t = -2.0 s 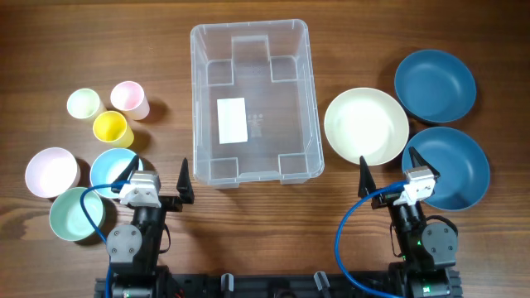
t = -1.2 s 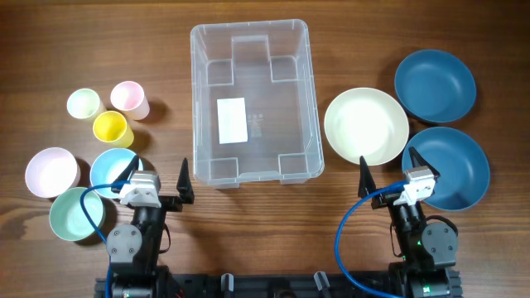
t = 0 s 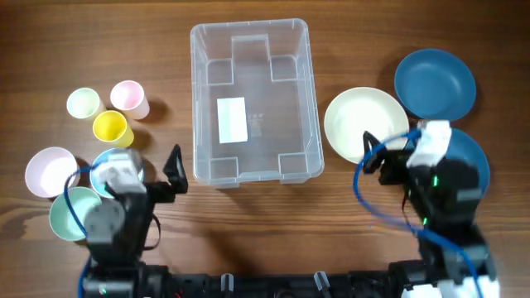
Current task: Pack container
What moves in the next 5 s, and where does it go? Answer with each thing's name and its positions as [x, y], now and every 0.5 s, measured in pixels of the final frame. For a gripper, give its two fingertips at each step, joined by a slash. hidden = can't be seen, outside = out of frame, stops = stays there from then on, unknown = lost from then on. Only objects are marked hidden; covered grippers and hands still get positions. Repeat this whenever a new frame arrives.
dark blue large bowl: [446, 168] [446, 168] [446, 168] [445, 168] [444, 166] [447, 168] [433, 155] [362, 104] [291, 53] [279, 69] [266, 85]
robot's left gripper: [132, 150]/[177, 148] [136, 133]/[181, 125] stops
robot's right gripper: [367, 134]/[410, 133] [386, 130]/[428, 149] [476, 176]/[493, 219] [461, 187]/[470, 211] [460, 196]/[464, 208] [457, 204]/[458, 207] [459, 203]/[460, 204] [466, 149]/[466, 150] [337, 51]/[337, 51] [294, 69]/[295, 69] [299, 61]/[318, 62]

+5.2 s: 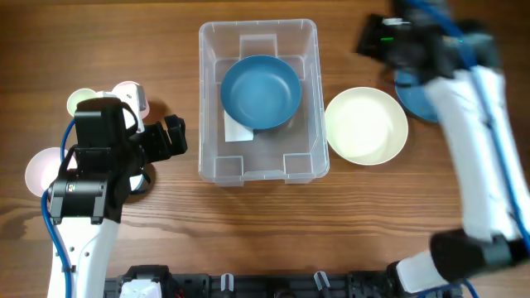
cream large bowl: [366, 126] [366, 126] [366, 126] [362, 123] [369, 50] [288, 51] [261, 84] [259, 91] stops
dark blue large bowl: [435, 85] [435, 85] [435, 85] [435, 85] [435, 85] [435, 85] [435, 85] [435, 85] [435, 85] [429, 91] [408, 51]
robot's right gripper: [375, 39]/[402, 53] [400, 119]/[422, 136] [386, 152]/[397, 162] [387, 152]/[387, 152] [414, 63]/[414, 63] [315, 54]/[316, 54] [295, 80]/[309, 82] [439, 45]/[462, 69] [451, 113]/[465, 137] [444, 126]/[447, 131] [439, 127]/[439, 127]

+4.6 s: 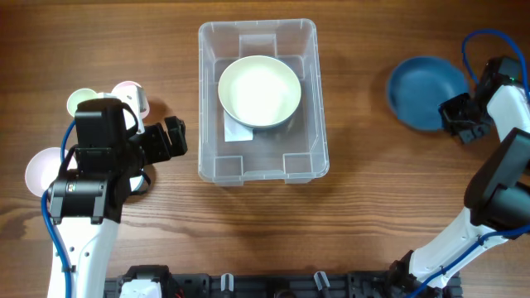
dark blue large bowl: [428, 93] [403, 41] [294, 35] [256, 78] [260, 90] [260, 90] [259, 87] [258, 83] stops
robot's left gripper: [139, 134]/[182, 125] [139, 134]/[182, 125] [139, 134]/[182, 125] [139, 134]/[182, 125] [139, 134]/[182, 125] [139, 135]/[182, 127] [139, 136]/[182, 127] [139, 136]/[182, 127] [110, 89]/[149, 70] [132, 105]/[165, 90] [145, 100]/[156, 95]
robot's right gripper: [446, 128]/[446, 128] [439, 110]/[439, 110] [326, 46]/[326, 46] [288, 78]/[297, 80] [279, 109]/[279, 109] [271, 139]/[271, 138] [269, 125]/[269, 125] [309, 66]/[343, 67] [411, 69]/[450, 86] [414, 71]/[452, 88] [415, 72]/[451, 88]

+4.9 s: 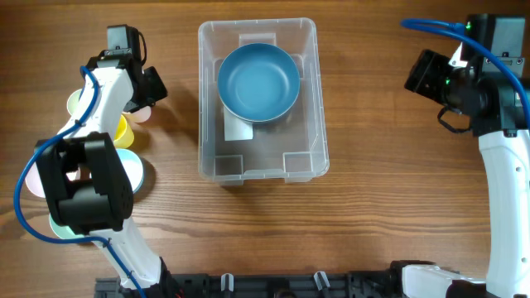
pink cup: [133, 103] [136, 102] [157, 70] [231, 106] [290, 137] [291, 146] [294, 149] stops
robot's left gripper: [143, 101]/[158, 94] [148, 94]/[149, 94] [171, 64]/[171, 64] [288, 98]/[288, 98] [301, 138]/[301, 138] [304, 145]/[304, 145] [291, 147]/[317, 144] [181, 101]/[215, 85] [96, 120]/[120, 99] [124, 125]/[132, 119] [138, 113]/[138, 113]
robot's right gripper: [414, 72]/[451, 88] [418, 74]/[453, 91] [435, 78]/[468, 98] [450, 85]/[482, 108] [450, 86]/[482, 109] [449, 86]/[481, 109] [448, 86]/[480, 109] [446, 86]/[477, 109] stops

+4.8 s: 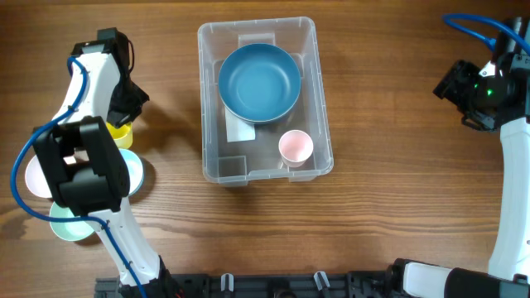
yellow cup: [116, 130] hidden [299, 137] [299, 140] stops
pale green cup: hidden [87, 107] [87, 107] [87, 107] [87, 107] [87, 107] [89, 109] [92, 115] [100, 97] hidden hidden
robot's left gripper: [129, 123]/[129, 123] [196, 73]/[196, 73] [311, 124]/[311, 124] [310, 134]/[321, 133] [203, 94]/[226, 84] [76, 102]/[89, 85] [94, 104]/[100, 97] [102, 109]/[105, 106] [114, 86]/[114, 86] [256, 87]/[256, 87] [312, 127]/[312, 127]

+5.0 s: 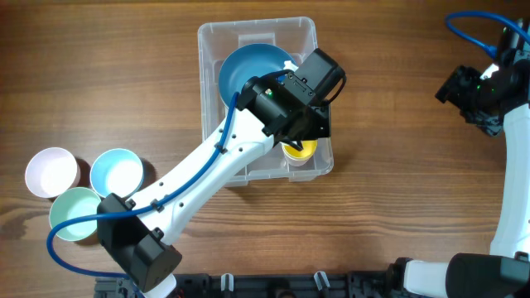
light blue small bowl: [117, 173] [117, 173] [117, 173] [118, 171] [121, 167] [135, 161] [194, 143] [236, 137] [251, 145] stops
robot's left gripper: [312, 127]/[312, 127] [311, 134]/[312, 134] [283, 130]/[308, 129] [96, 118]/[122, 95] [125, 164]/[147, 143] [139, 148]/[139, 148] [167, 98]/[167, 98] [262, 126]/[262, 126] [263, 139]/[268, 138] [231, 127]/[250, 120] [81, 160]/[99, 136]

